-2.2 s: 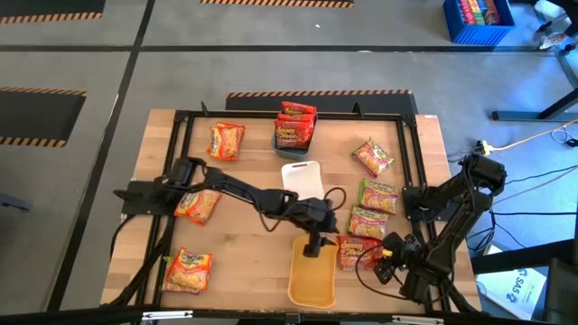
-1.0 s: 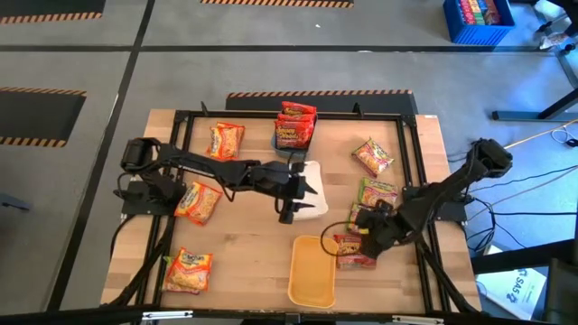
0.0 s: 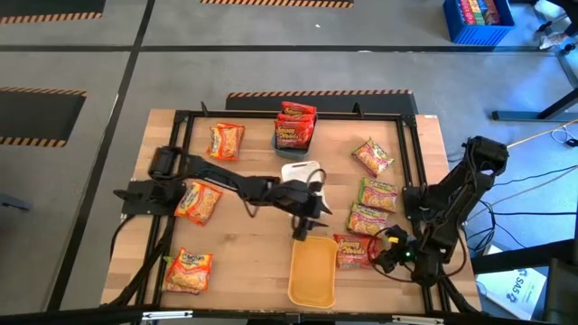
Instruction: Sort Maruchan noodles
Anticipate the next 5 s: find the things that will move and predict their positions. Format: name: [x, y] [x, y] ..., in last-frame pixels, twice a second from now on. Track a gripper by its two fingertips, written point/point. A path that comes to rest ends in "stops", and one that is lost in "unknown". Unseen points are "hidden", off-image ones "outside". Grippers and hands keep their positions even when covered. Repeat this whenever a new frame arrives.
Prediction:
red noodle packet: [356, 252] [354, 250] [348, 242] [344, 241] [341, 244] [340, 245] [340, 240] stops
green and pink noodle packet: [368, 220] [368, 220] [366, 215] [365, 213] stops
orange tray: [312, 271] [312, 271] [309, 271] [305, 271] [299, 271] stops
robot's left gripper: [332, 215]/[329, 226] [343, 224]/[341, 235] [342, 224]/[339, 234] [342, 223]/[339, 233] [342, 222]/[339, 233] [340, 216]/[337, 227] [335, 215]/[333, 225] [338, 213]/[338, 223] [338, 217]/[337, 227] [337, 228]/[334, 239] [331, 219]/[328, 229]
robot's right gripper: [373, 261]/[380, 256] [365, 254]/[370, 250] [355, 242]/[361, 239] [352, 239]/[356, 237] [353, 234]/[353, 234] [351, 233]/[351, 233] [354, 227]/[354, 227] [352, 225]/[352, 225] [352, 234]/[352, 233] [355, 255]/[363, 248] [351, 255]/[361, 247]

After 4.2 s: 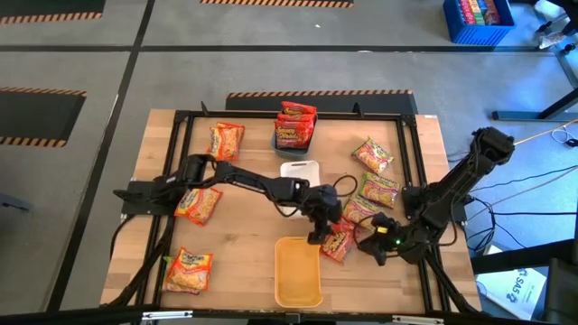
orange tray: [298, 272] [298, 272] [298, 272] [298, 272] [288, 257] [282, 247] [283, 246] [286, 246] [286, 247] stops
white tray: [300, 189] [297, 187] [294, 186] [293, 186] [290, 186] stops
robot's left gripper: [338, 225]/[335, 235] [333, 224]/[330, 235] [328, 215]/[325, 225] [333, 216]/[330, 226] [330, 219]/[327, 228] [331, 219]/[327, 229] [330, 218]/[327, 227] [330, 215]/[327, 225] [332, 214]/[330, 224] stops
robot's right gripper: [357, 248]/[359, 245] [352, 257]/[363, 249] [350, 254]/[361, 245] [348, 250]/[358, 241] [346, 247]/[357, 239] [342, 244]/[353, 237] [339, 233]/[349, 226] [341, 230]/[347, 225] [340, 229]/[347, 224] [342, 226]/[345, 224] [345, 226]/[348, 223]

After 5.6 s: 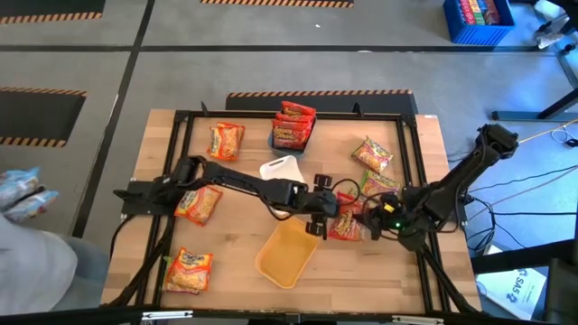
red noodle packet: [347, 217] [341, 199] [336, 182] [323, 173] [312, 171] [304, 175] [300, 175] [297, 166] [291, 146] [286, 125] [286, 130]
robot's left gripper: [334, 198]/[332, 209] [316, 184]/[317, 196] [293, 175]/[293, 186] [290, 165]/[293, 175] [293, 168]/[296, 183] [296, 172]/[298, 188] [300, 177]/[300, 188] [299, 177]/[300, 184] [280, 151]/[281, 158] [280, 122]/[280, 129] [281, 135]/[279, 141]
robot's right gripper: [353, 216]/[356, 213] [352, 209]/[355, 206] [344, 184]/[347, 179] [328, 167]/[329, 161] [317, 175]/[317, 167] [312, 177]/[312, 170] [304, 177]/[304, 170] [304, 181]/[304, 167] [322, 188]/[322, 169] [318, 193]/[320, 174] [319, 193]/[322, 174]

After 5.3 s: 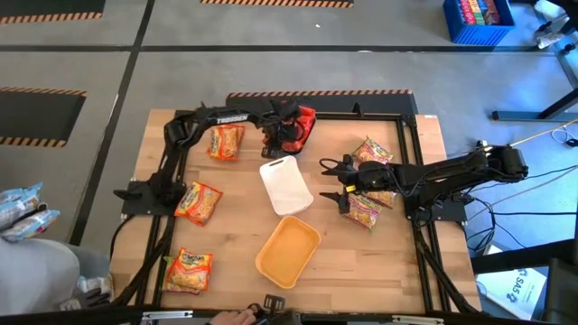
robot's left gripper: [280, 141]/[279, 147] [282, 142]/[280, 151] [280, 130]/[279, 140] [256, 145]/[259, 157] [257, 180]/[260, 190] [265, 176]/[268, 186] [262, 174]/[265, 184] [263, 221]/[261, 232] [273, 235]/[272, 246] stops
robot's right gripper: [319, 193]/[322, 174] [319, 193]/[322, 174] [319, 193]/[322, 174] [320, 193]/[323, 176] [321, 186]/[325, 173] [311, 193]/[312, 190] [321, 194]/[322, 192] [326, 246]/[326, 243] [315, 223]/[316, 221] [330, 253]/[331, 250] [317, 229]/[318, 227]

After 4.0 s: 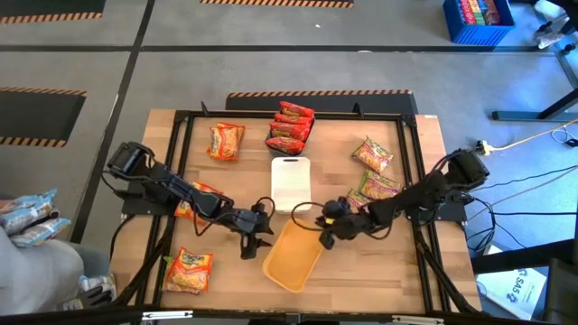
green and pink noodle packet: [360, 208] [360, 208] [360, 208] [360, 208] [360, 208] [360, 208] [360, 208] [359, 208] [350, 215] [343, 221] [343, 221]
robot's left gripper: [273, 235]/[272, 246] [271, 233]/[270, 243] [272, 235]/[271, 245] [273, 235]/[271, 245] [274, 236]/[272, 246] [272, 226]/[269, 237] [281, 213]/[279, 225] [282, 216]/[280, 227] [283, 215]/[281, 227] [286, 212]/[284, 224] [291, 208]/[291, 220]
robot's right gripper: [315, 223]/[316, 221] [330, 253]/[331, 250] [317, 229]/[318, 227] [326, 255]/[326, 252] [315, 228]/[316, 225] [333, 220]/[333, 217] [361, 216]/[369, 203] [357, 213]/[368, 199] [344, 221]/[353, 208] [349, 226]/[357, 212] [357, 238]/[368, 228]

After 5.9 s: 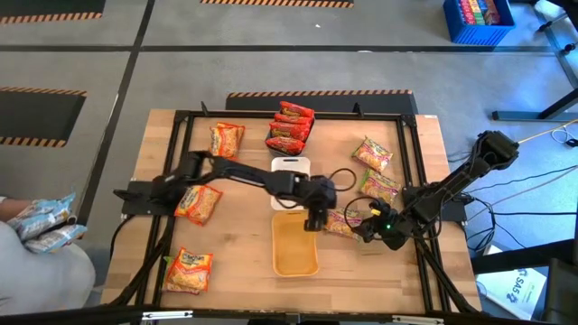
green and pink noodle packet: [343, 222] [343, 222] [341, 222] [342, 219] [344, 218] [345, 218] [344, 220] [333, 215] [324, 207] [318, 204] [315, 202]
robot's left gripper: [328, 204]/[327, 215] [327, 201]/[326, 211] [327, 204]/[326, 214] [329, 204]/[328, 214] [330, 202]/[329, 212] [331, 201]/[329, 211] [331, 196]/[329, 207] [318, 197]/[317, 210] [318, 193]/[317, 210] [317, 196]/[315, 214] [316, 200]/[315, 208]
robot's right gripper: [351, 229]/[362, 222] [350, 229]/[361, 222] [344, 227]/[355, 221] [340, 221]/[349, 214] [340, 218]/[347, 214] [342, 221]/[345, 217] [343, 223]/[345, 218] [337, 221]/[338, 214] [326, 214]/[327, 206] [319, 212]/[320, 204] [316, 210]/[317, 200]

